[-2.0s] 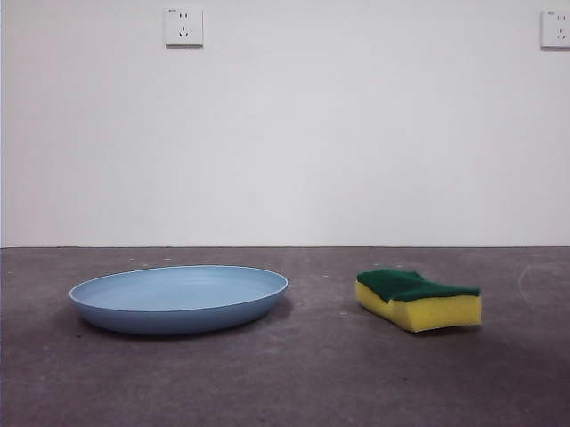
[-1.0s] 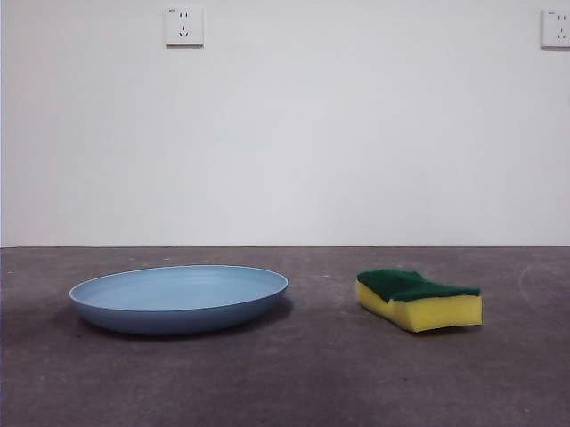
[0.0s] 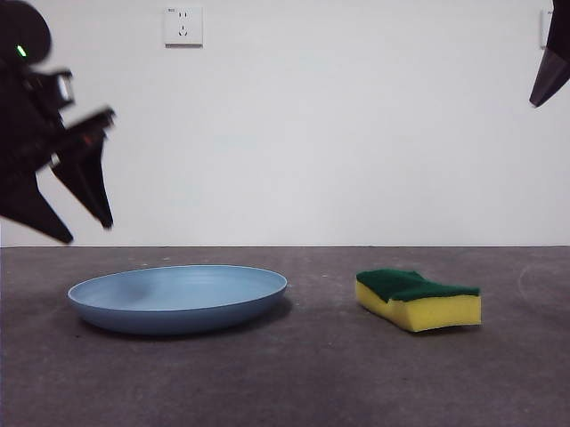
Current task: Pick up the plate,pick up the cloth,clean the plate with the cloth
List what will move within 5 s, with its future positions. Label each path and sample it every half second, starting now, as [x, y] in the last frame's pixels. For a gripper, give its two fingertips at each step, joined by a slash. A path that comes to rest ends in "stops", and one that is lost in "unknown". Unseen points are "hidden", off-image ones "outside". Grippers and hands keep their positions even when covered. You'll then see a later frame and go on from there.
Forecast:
blue plate: [179, 300] [181, 299] [175, 250] [152, 117] [160, 118] [149, 188] [265, 231] [277, 224] [295, 222] [312, 211] [283, 221]
yellow and green sponge: [419, 301] [419, 301] [419, 301] [419, 301] [418, 303] [397, 276] [276, 170] [313, 243] [344, 215] [309, 194] [387, 194]
left gripper: [69, 241]/[109, 226] [87, 298]/[119, 293] [92, 241]/[101, 241] [65, 99]/[74, 101] [73, 99]/[83, 100] [66, 156]/[76, 156] [172, 192]/[182, 194] [183, 184]/[194, 185] [196, 182]/[206, 182] [211, 177]/[221, 176] [188, 182]/[197, 182]
right gripper: [531, 102]/[536, 107] [529, 101]/[534, 105] [489, 132]/[507, 138] [392, 221]/[443, 234] [405, 295]/[432, 294] [395, 265]/[409, 264] [277, 163]/[292, 166] [312, 234]/[329, 233] [341, 212]/[354, 209] [304, 191]/[319, 190] [384, 193]/[398, 189]

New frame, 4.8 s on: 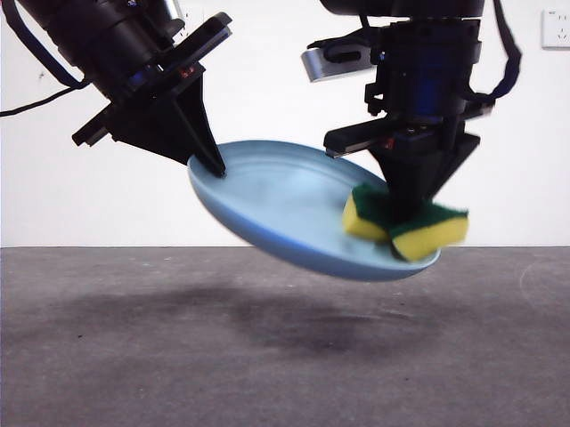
blue plate: [313, 211] [231, 238] [177, 269] [180, 295] [181, 300] stops
yellow and green sponge: [404, 222] [357, 146] [337, 56] [393, 55] [392, 218] [403, 298] stops
left gripper: [212, 175]/[222, 174] [145, 195]/[155, 196] [97, 233]/[109, 234] [85, 265]/[129, 264] [108, 99]/[158, 81] outside outside outside [13, 40]/[19, 33] [17, 44]/[23, 36] outside
right gripper: [399, 222]/[413, 217] [357, 143]/[372, 141] [342, 51]/[356, 52] [400, 47]/[415, 48] [389, 210]/[408, 209] [366, 283]/[445, 286] outside outside [490, 74]/[496, 82] stops

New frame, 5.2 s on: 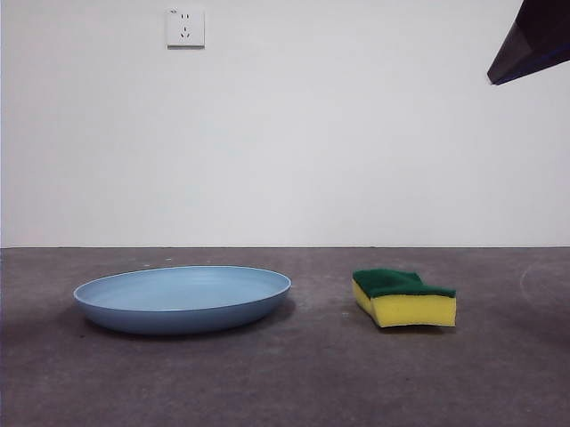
right gripper: [488, 76]/[494, 84] [488, 76]/[494, 84] [488, 76]/[494, 84] [488, 76]/[494, 84] [515, 48]/[521, 55] outside outside outside outside outside outside

